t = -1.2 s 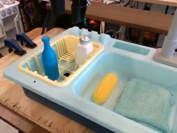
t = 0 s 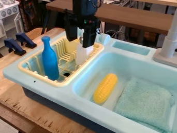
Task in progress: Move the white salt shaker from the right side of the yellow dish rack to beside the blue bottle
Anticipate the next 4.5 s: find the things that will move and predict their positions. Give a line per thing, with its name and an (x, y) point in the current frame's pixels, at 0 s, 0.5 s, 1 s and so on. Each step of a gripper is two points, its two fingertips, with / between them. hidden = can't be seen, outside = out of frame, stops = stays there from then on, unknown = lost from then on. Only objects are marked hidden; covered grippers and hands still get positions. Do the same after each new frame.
white salt shaker: (84, 51) (84, 51) (83, 51) (74, 29) (69, 27) (69, 33) (65, 39) (64, 46) (64, 47) (64, 47)
black robot gripper: (72, 40)/(87, 47) (73, 45)/(87, 50) (74, 49)/(87, 54) (63, 24)/(76, 29) (57, 22)/(70, 27) (57, 30)/(70, 32) (55, 36)/(67, 38) (53, 39)/(68, 43) outside outside

